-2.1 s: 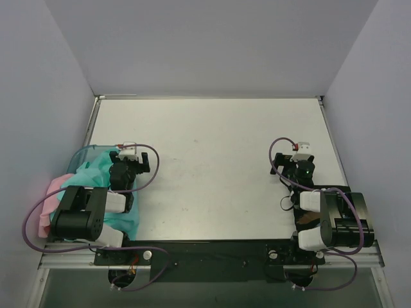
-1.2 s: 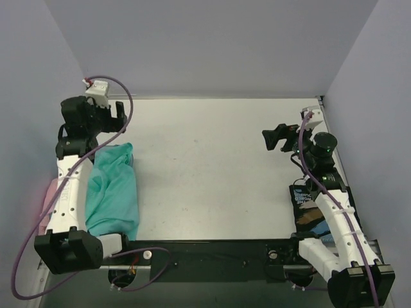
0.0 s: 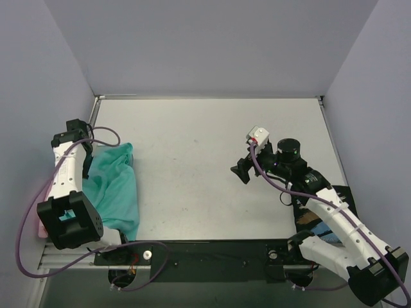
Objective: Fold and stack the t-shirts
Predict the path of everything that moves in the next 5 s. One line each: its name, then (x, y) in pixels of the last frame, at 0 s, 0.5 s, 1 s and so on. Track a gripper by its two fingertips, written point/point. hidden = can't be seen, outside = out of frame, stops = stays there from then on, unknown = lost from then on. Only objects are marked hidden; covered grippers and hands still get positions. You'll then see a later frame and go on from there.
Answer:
teal t-shirt: (104, 191) (116, 171) (203, 172) (215, 186) (213, 187) (213, 187) (221, 163) (222, 140) (213, 143) (235, 174) (234, 174)
robot's left gripper: (72, 185)/(72, 185) (115, 83)/(115, 83) (215, 122)/(215, 122) (228, 146)/(229, 148) (179, 140)/(189, 150) (167, 195)/(175, 208) (178, 204)/(178, 204) (149, 95)/(149, 95) (145, 120)/(145, 120) (166, 146)/(173, 152) (161, 153)/(167, 161)
robot's right gripper: (231, 168)/(247, 148) (227, 148)/(245, 129) (248, 123)/(270, 117) (257, 150)/(278, 151) (249, 187)/(268, 193) (235, 188)/(245, 195) (252, 161)/(253, 163) (284, 81)/(285, 82) (290, 117)/(292, 117) (264, 117)/(269, 120) (260, 148)/(276, 151)

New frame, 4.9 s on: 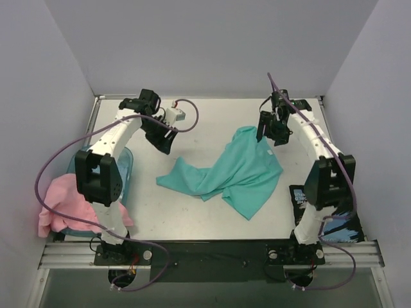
teal t-shirt: (234, 174) (234, 174) (232, 174) (215, 152) (245, 148) (229, 172) (225, 177) (225, 175) (227, 146) (224, 109) (215, 90)
robot's left gripper: (162, 146)/(170, 153) (156, 173)/(160, 186) (164, 179)/(164, 180) (155, 133)/(155, 133) (146, 140)/(146, 140) (155, 157)/(160, 162) (174, 207)/(172, 220) (175, 211)/(175, 212) (146, 118)/(146, 118) (120, 70)/(120, 70) (142, 54)/(142, 54)
robot's right gripper: (259, 141)/(275, 145) (259, 198)/(274, 201) (258, 197)/(260, 197) (280, 133)/(281, 133) (300, 119)/(302, 119) (264, 153)/(266, 154) (269, 152)/(271, 153) (274, 153)/(275, 153) (298, 111)/(300, 111) (309, 79)/(311, 79) (285, 36)/(287, 37)

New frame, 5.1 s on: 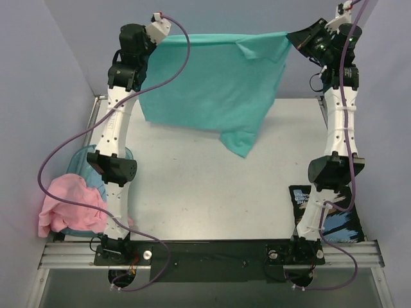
teal t-shirt: (213, 85) (216, 105) (211, 152) (209, 162) (209, 162) (208, 161) (209, 154) (206, 149) stops
robot's left gripper: (136, 42)/(136, 42) (146, 102)/(146, 102) (148, 192)/(148, 192) (144, 196)/(145, 204) (137, 198)/(138, 206) (138, 202)/(138, 202) (142, 173)/(142, 173) (142, 168)/(142, 168) (138, 170)/(138, 170) (136, 157)/(141, 161) (164, 167)/(164, 167)
robot's right gripper: (288, 34)/(290, 35) (274, 104)/(275, 105) (264, 193)/(265, 194) (264, 199)/(274, 204) (260, 209)/(272, 213) (261, 222)/(263, 223) (263, 173)/(264, 174) (256, 146)/(258, 147) (254, 145)/(255, 145) (250, 137)/(258, 139) (264, 149)/(265, 149)

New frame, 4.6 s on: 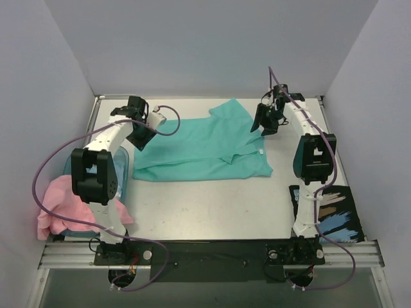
teal t-shirt: (204, 147) (204, 147) (205, 145) (205, 145) (205, 145) (206, 153) (207, 165) (208, 175) stops
robot's left gripper: (138, 146)/(142, 150) (163, 169)/(163, 169) (158, 155)/(158, 155) (144, 142)/(146, 143) (142, 166)/(145, 175) (142, 178)/(142, 178) (141, 203)/(142, 205) (135, 180)/(140, 190) (132, 182)/(139, 191) (132, 180)/(139, 188) (133, 178)/(140, 187)
robot's right gripper: (252, 131)/(262, 135) (260, 156)/(261, 157) (259, 169)/(261, 170) (263, 166)/(267, 168) (265, 171)/(275, 176) (272, 184)/(273, 185) (277, 198)/(284, 204) (258, 171)/(260, 172) (235, 191)/(237, 191) (232, 179)/(233, 178) (230, 196)/(231, 195)

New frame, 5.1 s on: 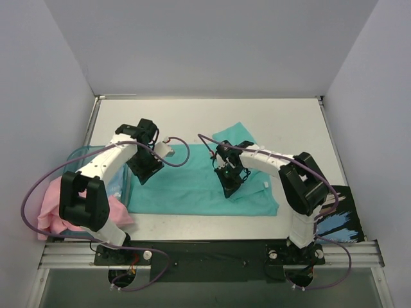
robot's left gripper: (137, 175)/(144, 184) (149, 172)/(155, 181) (137, 151)/(146, 158) (137, 134)/(146, 140) (138, 138)/(144, 144) (140, 136)/(145, 144) (145, 139)/(148, 145) (144, 131)/(148, 140) (143, 141)/(144, 144) (142, 141)/(144, 148) (139, 134)/(143, 142)
robot's right gripper: (226, 196)/(228, 196) (230, 183)/(232, 183) (233, 180)/(236, 180) (245, 113)/(259, 120) (236, 123)/(248, 130) (238, 129)/(240, 130) (238, 125)/(240, 126) (239, 126)/(240, 126) (240, 126)/(241, 127) stops

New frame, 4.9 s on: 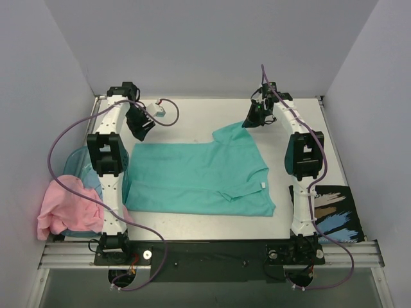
teal t-shirt: (204, 175) (203, 175) (203, 175) (200, 186) (199, 189) (199, 190) (199, 190) (202, 189) stops
robot's left gripper: (140, 133)/(144, 141) (140, 140)/(143, 149) (141, 146)/(141, 146) (132, 169)/(132, 169) (134, 172)/(134, 172) (133, 170)/(134, 178) (148, 161)/(148, 161) (142, 185)/(142, 185) (151, 161)/(153, 165) (141, 176)/(143, 179) (137, 173)/(141, 182)
robot's right gripper: (242, 126)/(244, 127) (242, 127)/(243, 128) (243, 129)/(244, 129) (253, 166)/(254, 166) (256, 185)/(258, 186) (255, 190)/(262, 193) (258, 176)/(260, 177) (256, 183)/(257, 184) (260, 173)/(262, 173) (259, 192)/(261, 193) (257, 191)/(259, 192)

